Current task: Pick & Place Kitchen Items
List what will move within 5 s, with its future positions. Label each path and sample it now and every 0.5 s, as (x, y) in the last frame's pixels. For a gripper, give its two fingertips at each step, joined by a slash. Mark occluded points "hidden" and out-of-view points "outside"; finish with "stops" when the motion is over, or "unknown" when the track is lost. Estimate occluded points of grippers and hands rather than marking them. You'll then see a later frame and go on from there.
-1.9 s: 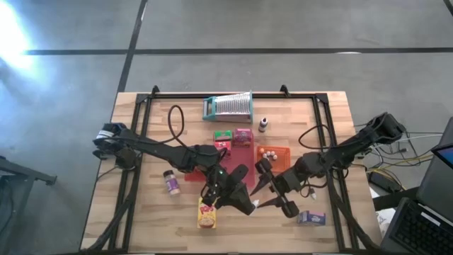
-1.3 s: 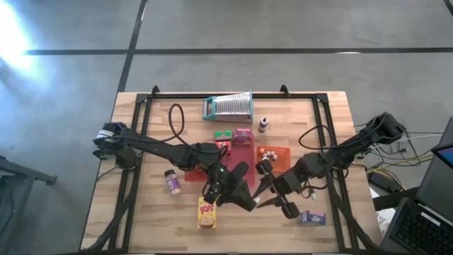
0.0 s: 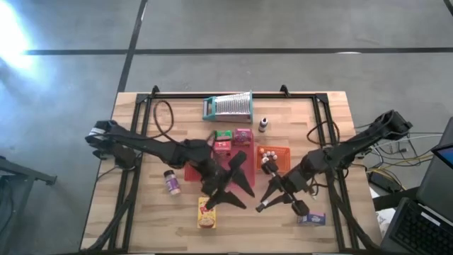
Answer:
small white-capped dark bottle: (262, 206) (270, 156) (279, 150) (282, 157) (277, 159) hidden hidden (270, 165) stops
robot's left gripper: (255, 197)/(247, 208) (246, 162)/(244, 176) (242, 154)/(243, 166) (241, 154)/(242, 166) (240, 155)/(241, 166) (240, 155)/(241, 167) (239, 155)/(241, 167) (239, 155)/(241, 167) (239, 155)/(240, 167) (225, 142)/(227, 154) (201, 126)/(206, 137)
robot's right gripper: (264, 207)/(261, 204) (270, 159)/(270, 156) (283, 149)/(284, 146) (284, 160)/(285, 157) (279, 162)/(279, 160) (273, 166)/(273, 163) (272, 166)/(272, 164) (272, 167)/(272, 163) (272, 167)/(273, 161) (276, 149)/(277, 145) (273, 129)/(273, 126)

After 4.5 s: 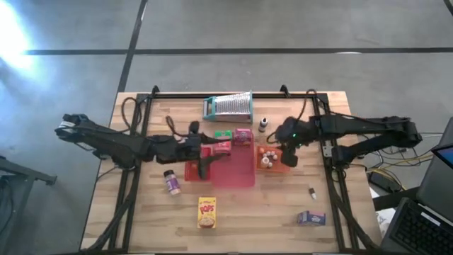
robot's left gripper: (225, 142)/(227, 154) (201, 126)/(206, 137) (192, 124)/(197, 134) (184, 120)/(189, 129) (184, 119)/(189, 128) (184, 118)/(190, 128) (190, 124)/(195, 132) (191, 125)/(196, 133) stops
robot's right gripper: (276, 149)/(277, 145) (273, 129)/(273, 126) (269, 121)/(272, 115) (268, 119)/(271, 112) (286, 131)/(288, 128) (293, 169)/(293, 168) (315, 201)/(315, 199) (318, 214)/(320, 204) (318, 223)/(323, 208) (317, 225)/(320, 207) (314, 228)/(317, 211)

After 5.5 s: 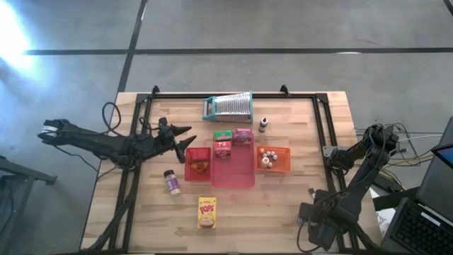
blue carton: (311, 218) (311, 218) (304, 215) (274, 197) (249, 164) (246, 157) (243, 150) stops
robot's right gripper: (313, 227)/(315, 212) (315, 223)/(316, 213) (311, 223)/(311, 217) (282, 203)/(281, 197) (256, 162)/(255, 156) (249, 149)/(249, 144) (246, 151)/(246, 146) (246, 151)/(246, 143) (248, 148)/(247, 139) (277, 144)/(278, 138) (303, 163)/(304, 161)

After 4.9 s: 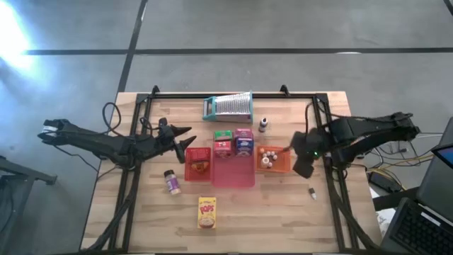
robot's left gripper: (191, 128)/(196, 136) (191, 128)/(196, 136) (192, 129)/(196, 137) (192, 130)/(197, 138) (192, 130)/(197, 138) (192, 130)/(197, 138) (192, 130)/(197, 138) (192, 130)/(197, 138) (192, 130)/(197, 138) (192, 131)/(197, 138) (200, 148)/(200, 154)
robot's right gripper: (297, 159)/(298, 157) (319, 180)/(319, 179) (321, 188)/(324, 186) (313, 192)/(320, 189) (311, 193)/(317, 190) (310, 195)/(314, 192) (309, 197)/(316, 193) (312, 198)/(318, 195) (313, 197)/(315, 196) (309, 204)/(310, 202) (277, 197)/(277, 194)

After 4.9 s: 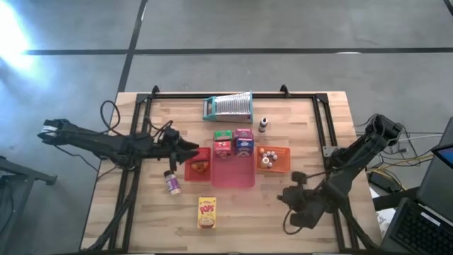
small white-capped dark bottle: hidden hidden hidden (236, 180) (234, 179) (234, 177) (234, 176) (233, 177) (232, 173) (233, 171) (240, 169)
robot's left gripper: (199, 145)/(199, 152) (215, 170)/(213, 174) (225, 183)/(224, 186) (231, 177)/(230, 180) (233, 179)/(233, 182) (233, 181)/(233, 183) (233, 182)/(233, 183) (232, 182)/(232, 184) (232, 180)/(231, 184) (232, 165)/(232, 170) (242, 167)/(242, 172)
robot's right gripper: (285, 201)/(285, 199) (251, 174)/(250, 172) (243, 170)/(243, 169) (239, 175)/(238, 175) (235, 176)/(234, 175) (235, 173)/(234, 173) (235, 172)/(234, 172) (236, 172)/(235, 168) (254, 194)/(254, 180) (250, 186)/(250, 174) (245, 184)/(245, 170)

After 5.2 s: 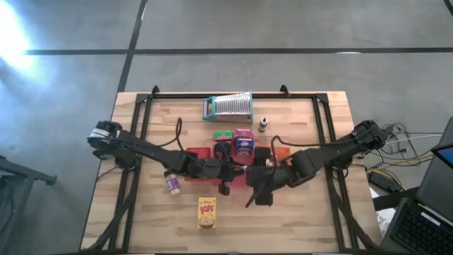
small white-capped dark bottle: (243, 169) (244, 169) (245, 170) (246, 171) hidden hidden (274, 156) stops
robot's left gripper: (244, 166)/(244, 171) (245, 168)/(244, 173) (246, 167)/(245, 172) (245, 168)/(245, 174) (233, 154)/(235, 164) stops
robot's right gripper: (247, 182)/(247, 169) (246, 177)/(246, 166) (246, 176)/(246, 167) (249, 172)/(249, 170) (276, 169)/(277, 167) (282, 164)/(282, 162) (281, 159)/(282, 157) (280, 156)/(281, 154) (280, 157)/(280, 155) (279, 158)/(281, 153) (276, 155)/(279, 148)

